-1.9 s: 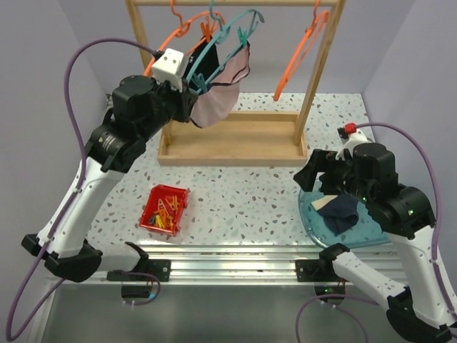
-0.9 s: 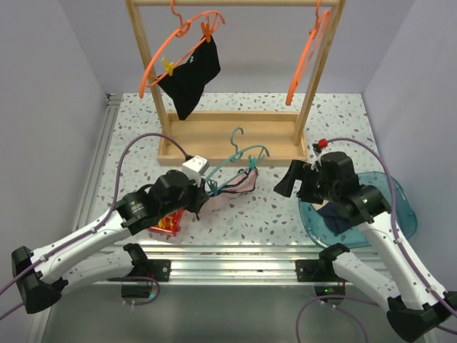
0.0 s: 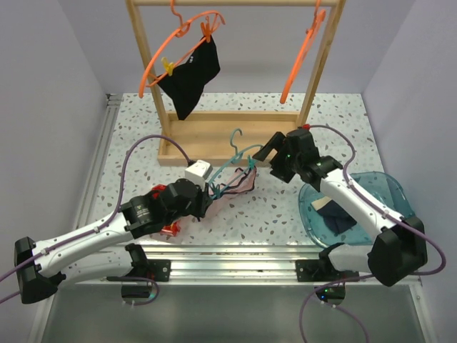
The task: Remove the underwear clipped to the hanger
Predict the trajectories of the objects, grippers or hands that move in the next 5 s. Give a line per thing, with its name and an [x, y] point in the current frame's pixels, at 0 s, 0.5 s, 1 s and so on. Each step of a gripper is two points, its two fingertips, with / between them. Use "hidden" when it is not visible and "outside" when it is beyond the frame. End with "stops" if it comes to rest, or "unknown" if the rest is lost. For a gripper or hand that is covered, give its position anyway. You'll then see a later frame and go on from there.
teal hanger: [233, 161] [231, 160] [229, 157] [224, 152] stops
teal clothespin: [216, 190] [215, 189] [214, 188] [208, 184] stops
teal clothespin: [251, 163] [250, 161] [248, 158] [241, 153] [240, 152] hidden hidden hidden hidden [241, 150] [241, 150]
robot's left gripper: [208, 198]/[211, 200] [207, 198]/[210, 199] [207, 196]/[210, 197] [200, 194]/[203, 195] [201, 191]/[204, 192] [203, 191]/[206, 192] [202, 191]/[205, 192] [202, 191]/[205, 192] [197, 188]/[200, 189] [201, 189]/[204, 190] [202, 190]/[205, 191]
robot's right gripper: [254, 157]/[271, 171] [248, 151]/[265, 167] [248, 150]/[264, 166] [258, 162]/[275, 177] [250, 170]/[266, 185] [211, 180]/[228, 192] [207, 176]/[226, 189] [205, 178]/[224, 190] [234, 203]/[254, 214] [218, 186]/[235, 200] [201, 176]/[216, 192]

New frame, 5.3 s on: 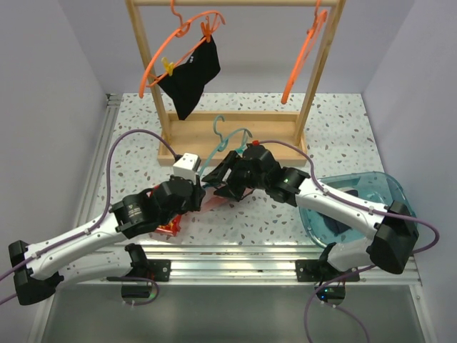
teal hanger: [224, 149] [224, 149] [222, 149] [217, 145] [212, 135] [199, 127] [201, 132] [211, 140] [218, 151] stops
teal clothespin: [209, 184] [210, 184] [213, 183] [225, 187] [215, 201] [173, 210] [167, 214] hidden hidden hidden hidden
teal clothespin: [241, 150] [241, 151] [240, 150] [234, 145] [229, 133] [217, 123] [220, 129] [229, 139] [238, 152] stops
robot's left gripper: [201, 191]/[204, 191] [200, 190]/[203, 191] [199, 191]/[202, 192] [196, 189]/[199, 190] [194, 175]/[197, 175] [180, 175]/[183, 175] [180, 176]/[183, 177] [188, 184]/[191, 185] [192, 191]/[195, 192] stops
robot's right gripper: [203, 180]/[214, 192] [207, 187]/[213, 194] [211, 188]/[215, 193] [225, 194]/[228, 197] [219, 209]/[222, 211] [169, 213]/[175, 215] [176, 209]/[191, 215] [222, 164]/[236, 176] [229, 141]/[241, 157] [239, 146]/[246, 157] [238, 143]/[243, 153]

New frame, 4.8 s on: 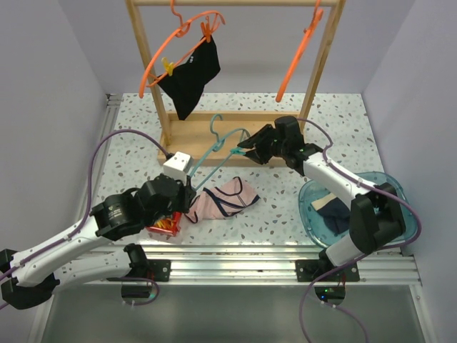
teal hanger: [218, 151] [218, 150] [218, 150] [204, 144] [195, 144] [186, 142] [214, 104] [236, 47] [251, 33] [254, 41] [251, 47]
teal clothespin: [238, 152] [238, 151] [237, 152] [236, 174] [194, 198] [167, 222] stops
robot's left gripper: [191, 191]/[195, 192] [192, 190]/[195, 191] [191, 189]/[194, 190] [181, 186]/[184, 187] [174, 189]/[178, 190] [168, 189]/[171, 190] [183, 162]/[187, 163] [210, 97]/[214, 98] [226, 75]/[230, 77] [210, 85]/[238, 94] [137, 133]/[167, 135]
robot's right gripper: [239, 145]/[244, 153] [237, 144]/[241, 152] [240, 152]/[240, 152] [240, 181]/[240, 182] [184, 206]/[185, 206] [163, 204]/[177, 212] [211, 217]/[225, 223] [239, 233]/[257, 236] [242, 235]/[260, 236] [236, 232]/[257, 233] [205, 207]/[229, 202]

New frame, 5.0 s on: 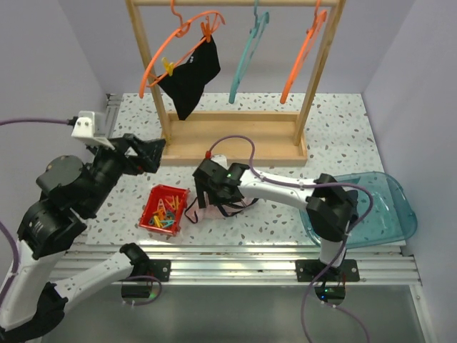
pink underwear: [221, 200] [221, 205] [266, 165] [329, 194] [337, 208] [334, 216] stops
orange hanger: [182, 43] [182, 43] [182, 43] [182, 43] [182, 43] [182, 43] [182, 43] [182, 43] [183, 43] [179, 41] [174, 37]
orange clothespin: [206, 31] [206, 31] [206, 31] [206, 31] [206, 31] [206, 31] [206, 31] [206, 31] [202, 29] [196, 25] [192, 19]
robot's left gripper: [135, 136]/[165, 138] [129, 157]/[158, 158] [146, 149]/[174, 153] [172, 145]/[198, 151] [182, 149]/[207, 156] [160, 125]/[191, 126] [111, 82]/[148, 76] [128, 64]/[159, 63] [150, 83]/[169, 85] [157, 78]/[167, 79] [164, 76]/[166, 76]
robot's right gripper: [205, 205]/[228, 201] [219, 207]/[220, 207] [258, 161]/[258, 162] [335, 176]/[335, 176] [339, 187]/[352, 198] [304, 176]/[329, 190] [268, 207]/[286, 212] [264, 216]/[281, 216] [263, 218]/[280, 217] [262, 216]/[279, 215] [261, 214]/[278, 214]

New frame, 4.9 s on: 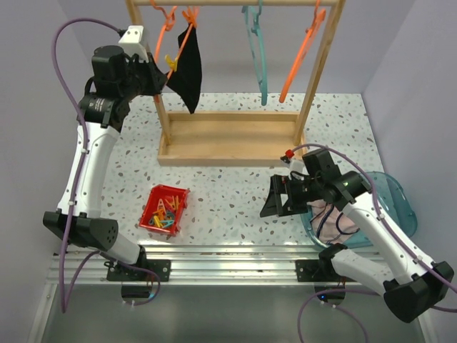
orange hanger: [174, 37] [179, 39] [179, 34] [183, 39] [185, 76] [207, 153] [228, 178] [233, 184] [234, 185] [232, 183] [229, 177]
black underwear: [186, 71] [193, 78] [191, 76] [192, 82] [189, 120] [206, 182] [226, 196] [231, 199] [231, 199] [229, 198] [227, 197]
yellow clothespin: [171, 63] [176, 63] [175, 54] [177, 58] [174, 104] [208, 171] [236, 195] [244, 201] [245, 202] [242, 200] [241, 201]
orange clothespin: [191, 17] [201, 28] [203, 27] [208, 37] [211, 73] [230, 159] [256, 182] [264, 188] [265, 190] [260, 184] [255, 179]
robot's left gripper: [163, 77]/[166, 77] [165, 68]/[168, 69] [157, 47]/[160, 47] [159, 51]/[162, 52] [153, 101]/[156, 102] [182, 168]/[184, 168] [211, 194]/[212, 194] [211, 195]/[213, 196] [212, 196]/[214, 196] [211, 194]/[213, 195] [209, 189]/[211, 190]
robot's right gripper: [261, 214]/[278, 214] [261, 214]/[278, 214] [260, 212]/[277, 213] [259, 212]/[276, 213] [254, 205]/[271, 207] [253, 208]/[270, 213] [251, 205]/[265, 216] [248, 194]/[255, 213] [243, 193]/[250, 215] [242, 201]/[243, 202] [244, 204]/[245, 206]

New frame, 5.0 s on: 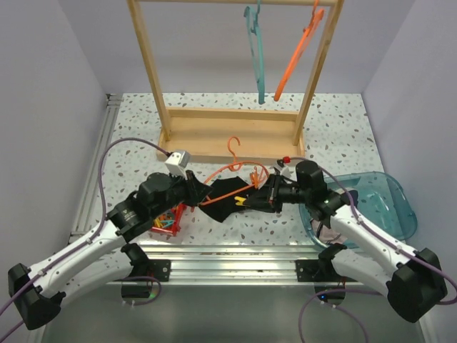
orange hanger: [229, 177] [199, 145] [178, 148] [171, 150] [195, 163] [216, 179] [223, 186] [216, 183] [212, 179] [194, 169] [193, 166]
black underwear: [226, 197] [228, 172] [209, 168] [209, 169] [216, 177] [225, 185] [229, 188] stops
yellow clothespin: [241, 202] [221, 219] [180, 215] [165, 221] stops
orange clothespin: [255, 179] [224, 140] [198, 143] [191, 145] [214, 164] [237, 183] [245, 191] [239, 191] [237, 188] [221, 174] [220, 171]
robot's left gripper: [209, 187]/[211, 187] [176, 167]/[179, 167] [155, 172]/[158, 171] [153, 172]/[156, 172] [175, 177]/[178, 177] [199, 193]/[201, 194] [196, 201]/[198, 202] [191, 196]/[193, 197] [189, 188]/[191, 190] [172, 180]/[174, 180] [172, 181]/[175, 182]
robot's right gripper: [244, 204]/[245, 206] [226, 222]/[227, 222] [179, 219]/[181, 219] [157, 211]/[173, 212] [198, 210]/[214, 211] [245, 215]/[263, 225] [240, 192]/[263, 204] [239, 180]/[263, 189] [236, 181]/[260, 188] [247, 183]/[270, 193] [232, 183]/[248, 197]

